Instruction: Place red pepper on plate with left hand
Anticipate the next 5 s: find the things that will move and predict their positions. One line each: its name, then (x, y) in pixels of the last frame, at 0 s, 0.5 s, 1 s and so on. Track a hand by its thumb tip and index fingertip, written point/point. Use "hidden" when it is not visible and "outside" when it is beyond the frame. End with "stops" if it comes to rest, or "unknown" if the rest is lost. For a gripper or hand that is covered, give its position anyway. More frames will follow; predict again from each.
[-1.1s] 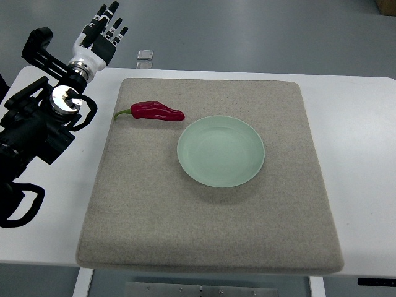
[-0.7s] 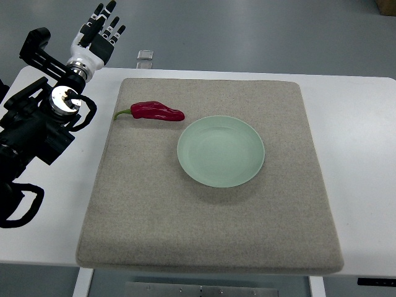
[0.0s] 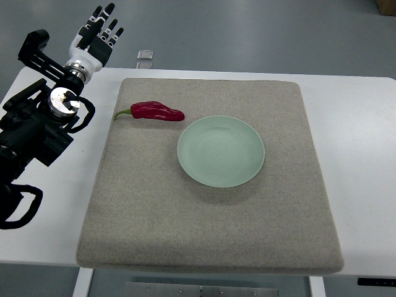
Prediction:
red pepper: (154, 111) (154, 111) (154, 111) (154, 111) (154, 111) (154, 111) (154, 112) (153, 118) (158, 104) (204, 106) (225, 130)
left robot hand: (113, 4)/(100, 7) (134, 19)/(120, 11) (149, 46)/(140, 27) (156, 90)/(162, 60) (158, 119)/(175, 82) (155, 125)/(176, 91) (153, 130)/(175, 100) (156, 125)/(169, 112) (163, 109)/(173, 99) (207, 112)/(219, 103) (227, 137)/(241, 129)

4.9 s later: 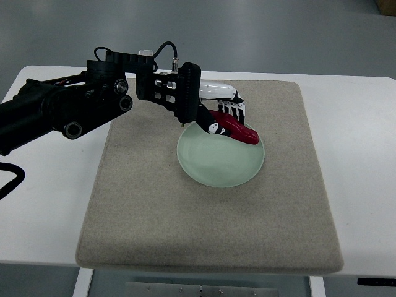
red pepper: (226, 126) (222, 144) stops
left robot hand: (228, 133)/(243, 124) (224, 152)/(238, 143) (222, 156)/(242, 141) (212, 147)/(233, 124) (194, 121)/(207, 89) (176, 96)/(182, 54) (150, 56)/(140, 32) (129, 25)/(106, 19) (127, 27)/(106, 21) (124, 28)/(106, 24) (124, 25)/(106, 21)

